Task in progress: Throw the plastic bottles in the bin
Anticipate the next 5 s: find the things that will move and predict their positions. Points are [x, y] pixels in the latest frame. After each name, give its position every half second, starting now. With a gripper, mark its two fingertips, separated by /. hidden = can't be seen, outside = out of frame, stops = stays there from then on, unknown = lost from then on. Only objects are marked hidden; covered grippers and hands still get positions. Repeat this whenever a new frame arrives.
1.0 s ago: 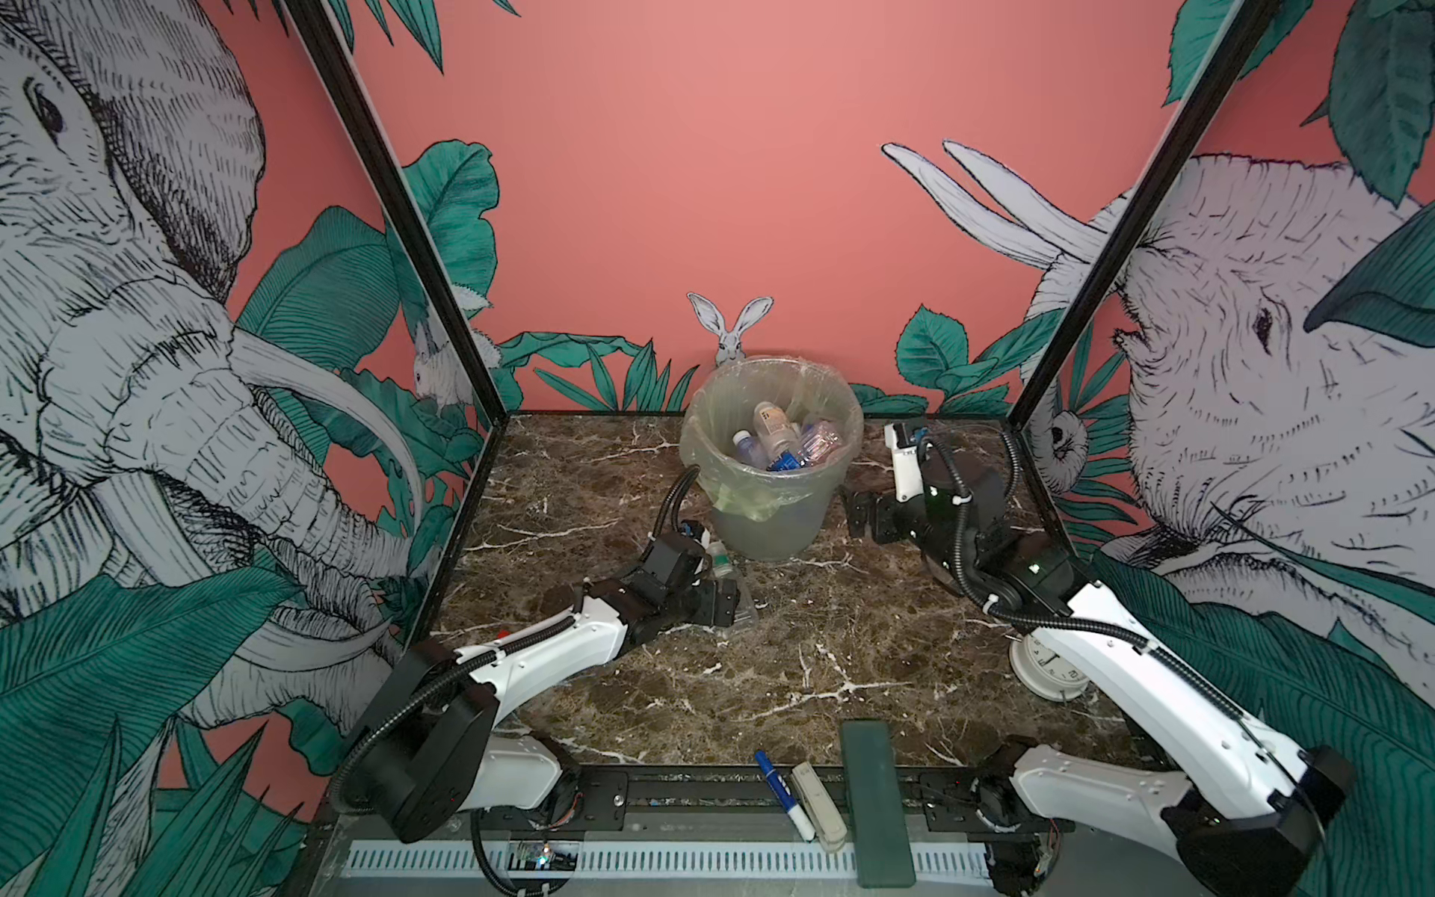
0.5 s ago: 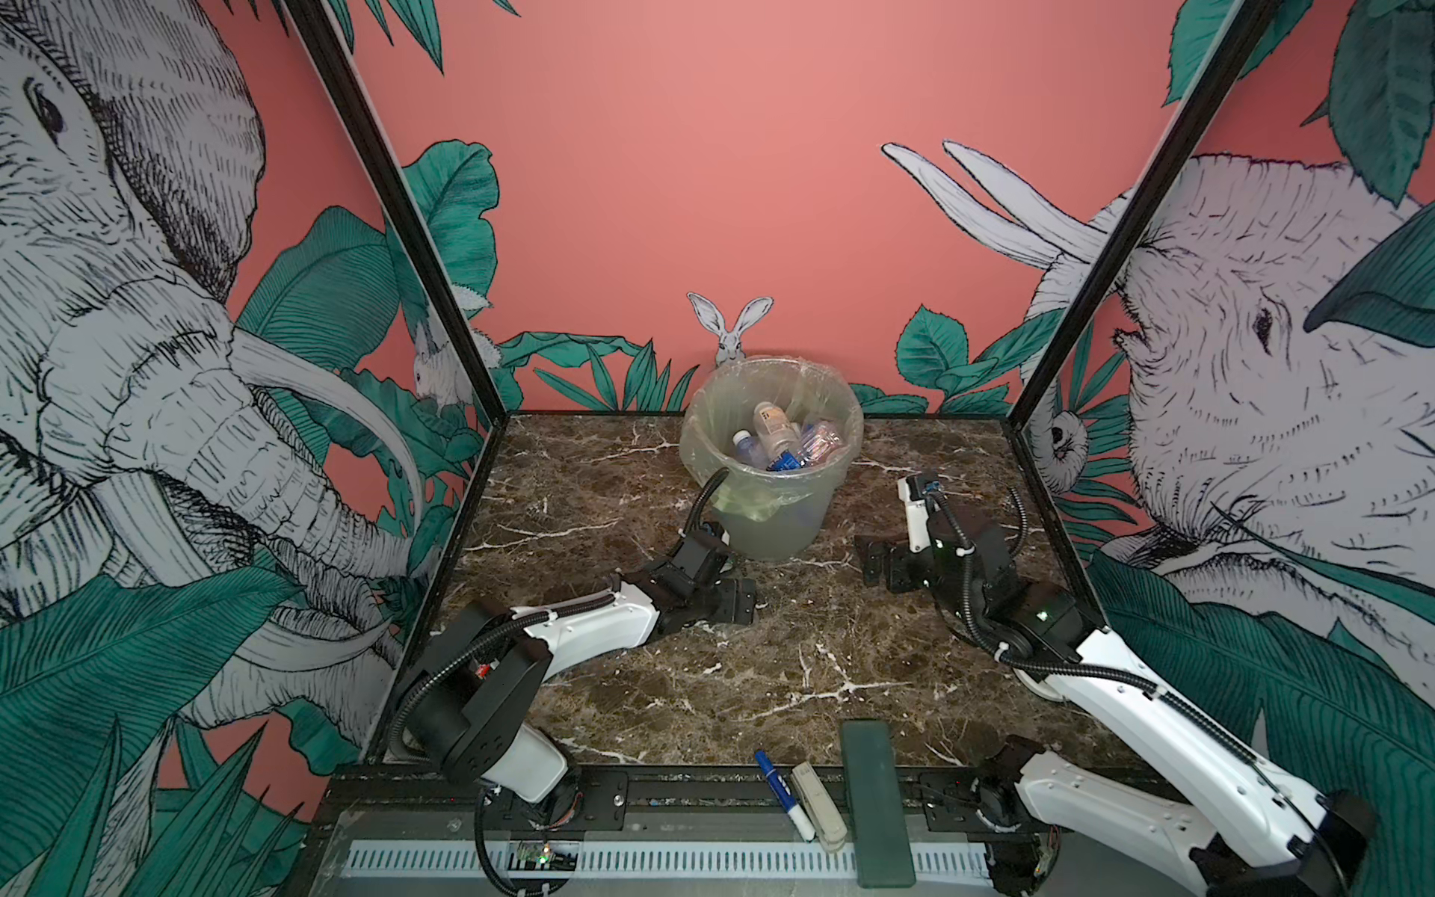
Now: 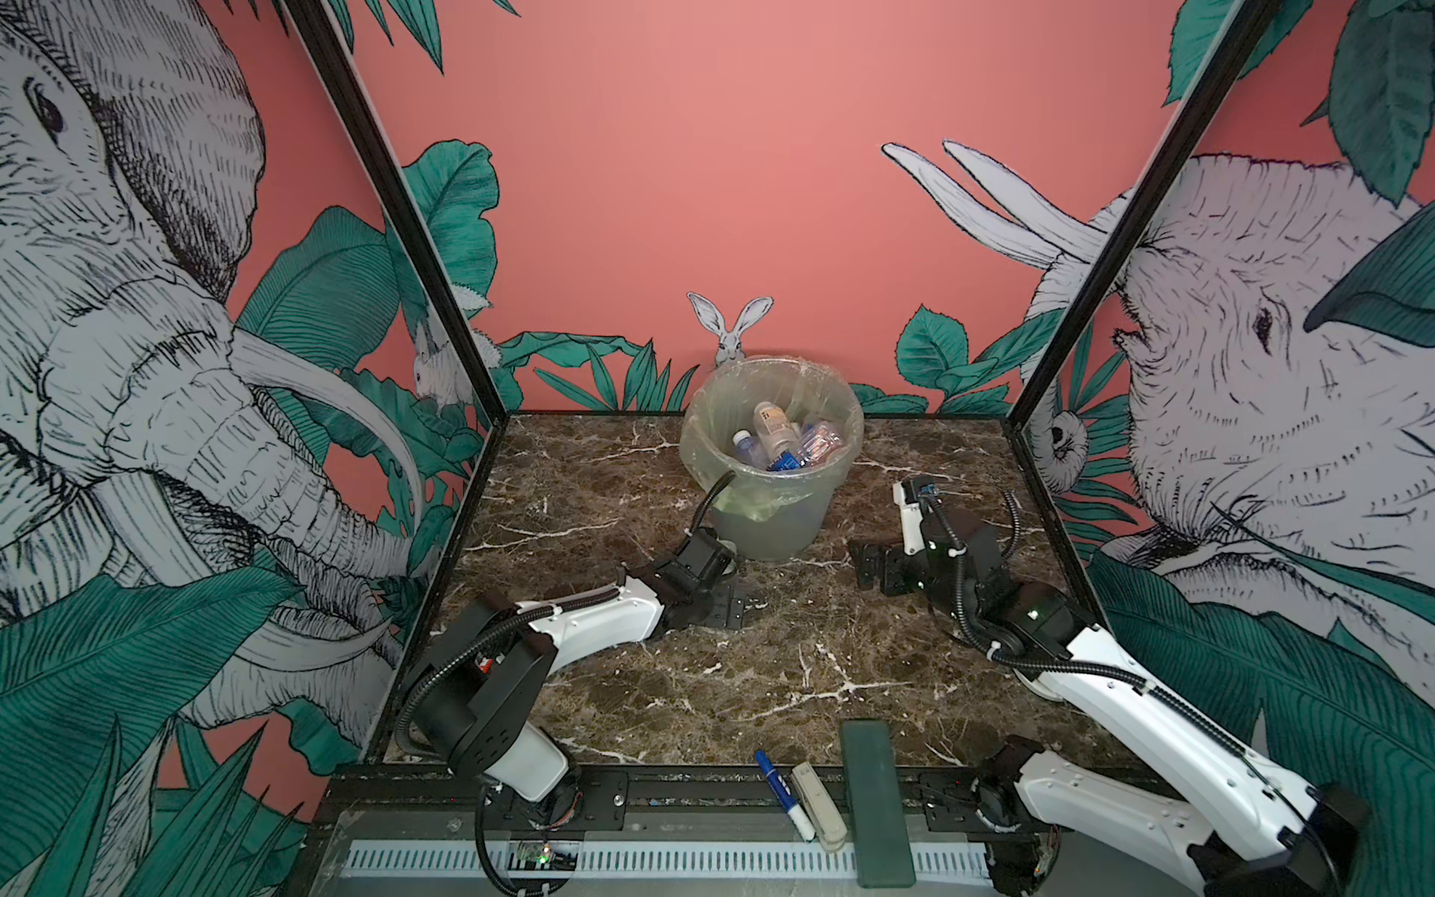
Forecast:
clear bottle with green label: [717, 570] [724, 574] [724, 574] [722, 574] [701, 570] [670, 553] [655, 524] [722, 397] [747, 426] [735, 435] [735, 435]
left gripper: [742, 623]/[744, 585] [731, 626]/[740, 579] [724, 626]/[736, 582] [720, 626]/[733, 585] [696, 641]/[707, 600] [664, 649]/[680, 598] [648, 630]/[666, 572] [711, 502]/[729, 448] [740, 455]/[749, 410] [692, 455]/[698, 408] [642, 453]/[641, 413]
right gripper: [857, 585]/[848, 543] [845, 586]/[836, 544] [844, 602]/[835, 562] [841, 608]/[832, 567] [828, 604]/[819, 565] [816, 603]/[807, 565] [812, 603]/[803, 565] [809, 599]/[800, 561] [818, 594]/[809, 554] [822, 597]/[815, 556] [843, 567]/[839, 526]

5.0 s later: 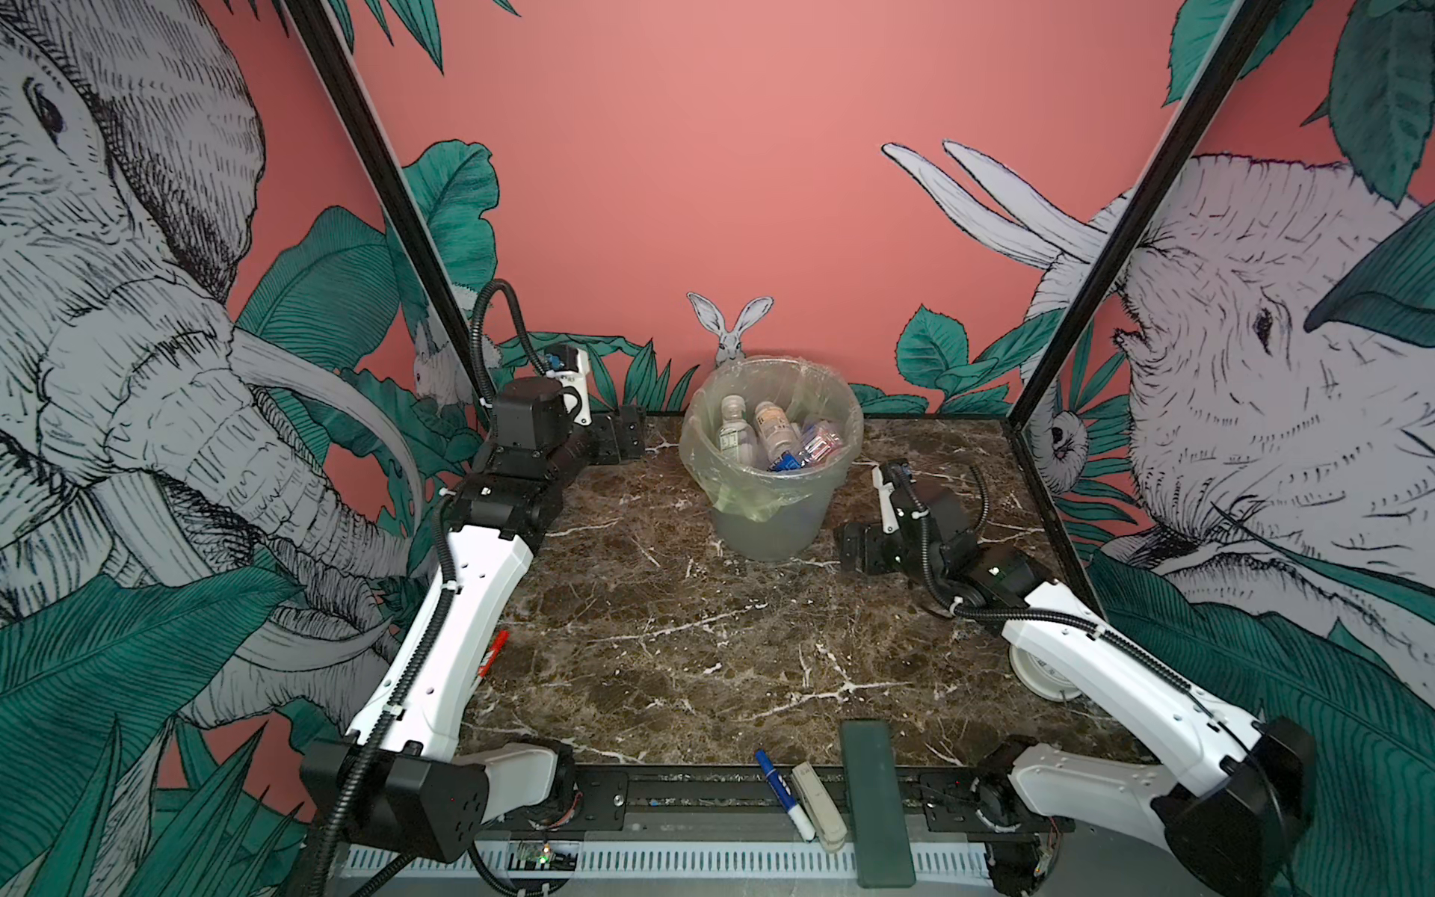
left gripper: [643, 453]/[643, 413] [619, 457]/[614, 415] [619, 484]/[615, 444] [617, 537]/[617, 499] [615, 585]/[615, 550] [620, 582]/[620, 551] [623, 570]/[623, 538] stops
right gripper: [841, 570]/[836, 529] [877, 529]/[874, 489] [902, 500]/[904, 460] [906, 513]/[908, 474] [898, 541]/[898, 506] [904, 557]/[902, 524] [911, 565]/[910, 533] [909, 581]/[910, 550] [915, 574]/[917, 542] stops

